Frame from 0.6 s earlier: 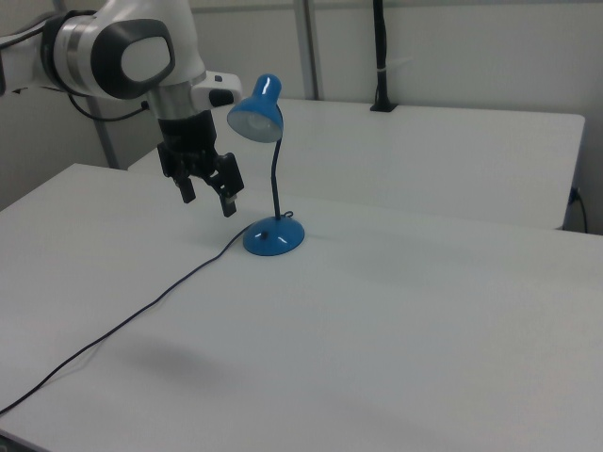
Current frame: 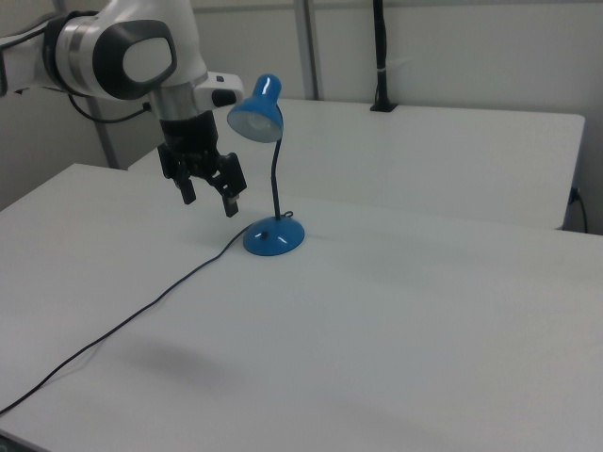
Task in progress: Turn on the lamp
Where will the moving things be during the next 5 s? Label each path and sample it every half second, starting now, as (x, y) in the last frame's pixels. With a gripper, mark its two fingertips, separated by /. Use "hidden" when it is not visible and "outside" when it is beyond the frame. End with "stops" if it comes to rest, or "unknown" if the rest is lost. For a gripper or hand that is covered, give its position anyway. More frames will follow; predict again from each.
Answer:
gripper: (232, 213)/(194, 202) (238, 211)/(200, 200) (222, 212)/(202, 208) (219, 194)/(219, 194) (244, 205)/(244, 204) (252, 217)/(252, 217) (254, 222)/(253, 222) (259, 226)/(258, 226) (261, 228)/(261, 228) stops

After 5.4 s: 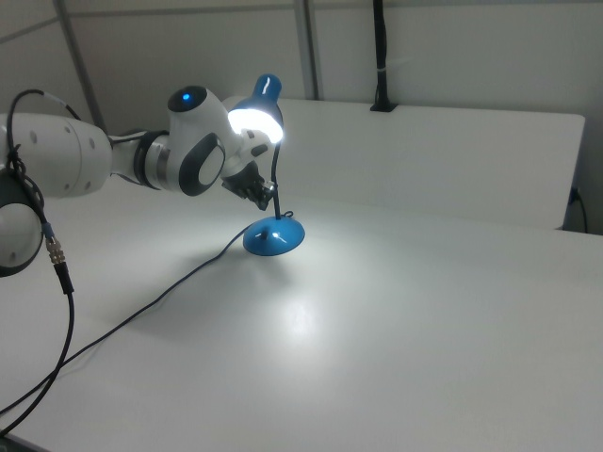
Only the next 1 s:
gripper: (266, 207)/(265, 207) (262, 209)/(261, 209) (260, 220)/(241, 213)

